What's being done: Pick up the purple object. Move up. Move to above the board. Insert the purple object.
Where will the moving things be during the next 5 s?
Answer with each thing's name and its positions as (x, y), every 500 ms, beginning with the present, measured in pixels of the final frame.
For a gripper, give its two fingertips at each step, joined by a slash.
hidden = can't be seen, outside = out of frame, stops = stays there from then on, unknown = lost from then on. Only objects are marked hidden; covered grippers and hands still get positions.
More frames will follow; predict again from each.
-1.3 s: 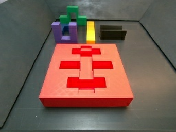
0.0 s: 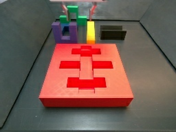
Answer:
purple U-shaped block: (65, 34) (65, 34) (65, 34) (65, 34) (66, 33) (66, 33) (66, 33) (66, 32) (65, 25) (61, 5) hidden
gripper: (90, 20)/(69, 20) (85, 22)/(65, 22) (85, 23)/(65, 22) (85, 29)/(66, 28) (85, 30)/(66, 29) (79, 29)/(71, 29) (79, 29)/(71, 29) (79, 28)/(71, 28) (78, 18)/(69, 18) outside outside

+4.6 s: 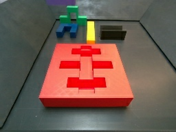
purple U-shaped block: (61, 1) hidden hidden (72, 7) (79, 31) (86, 54) (85, 63) (86, 70) (88, 69) (87, 71) (86, 73)
gripper: outside outside outside outside (104, 22)/(86, 22) (111, 46)/(93, 46) (109, 55)/(92, 55) (110, 63)/(93, 63) (112, 61)/(95, 61) (112, 60)/(96, 60) (110, 62)/(93, 61)

